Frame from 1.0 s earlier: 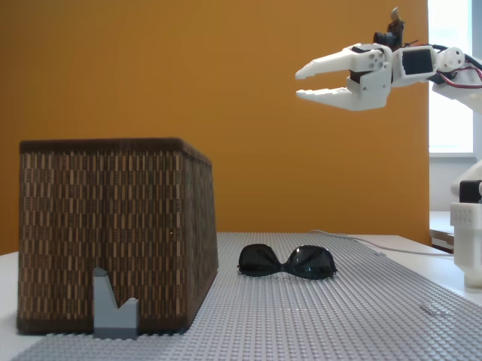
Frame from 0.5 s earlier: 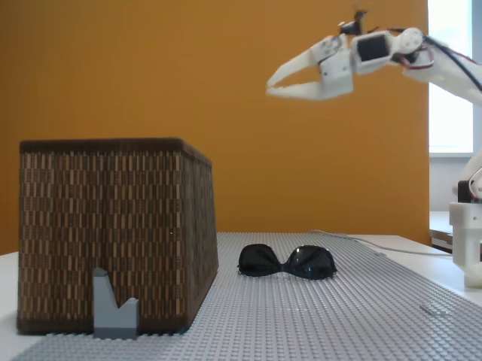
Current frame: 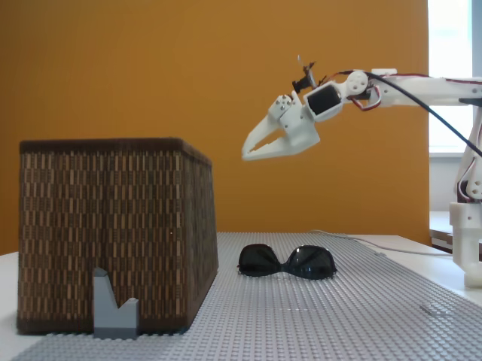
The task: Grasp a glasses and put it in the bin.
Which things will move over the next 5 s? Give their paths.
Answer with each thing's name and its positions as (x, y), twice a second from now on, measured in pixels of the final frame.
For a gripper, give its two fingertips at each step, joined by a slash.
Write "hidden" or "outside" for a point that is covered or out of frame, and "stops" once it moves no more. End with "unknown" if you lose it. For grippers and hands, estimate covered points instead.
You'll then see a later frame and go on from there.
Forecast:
black sunglasses: (287, 262) (287, 262) (287, 262) (284, 262) (273, 259) (261, 255) (250, 185) (239, 114) (205, 108) (174, 136) hidden
gripper: (241, 153)/(241, 153) (256, 209)/(254, 206) (268, 250)/(261, 240) (275, 255)/(268, 246) (278, 264)/(269, 254) (266, 258)/(266, 257) (260, 201)/(260, 201) (261, 93)/(261, 93) (201, 128)/(201, 128) (176, 152)/(171, 131) (235, 37)/(236, 13)

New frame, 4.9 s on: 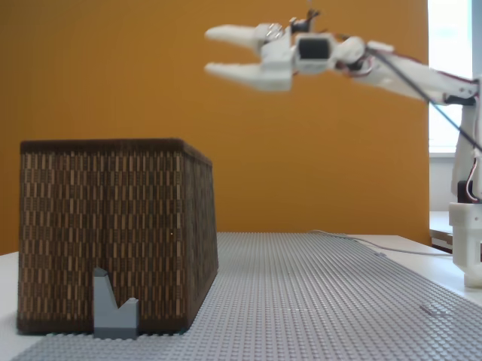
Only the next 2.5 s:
gripper: (209, 55)/(211, 30) (283, 50)/(280, 17) (298, 63)/(297, 29) (305, 58)/(305, 27) (303, 59)/(302, 31) (296, 68)/(293, 39)

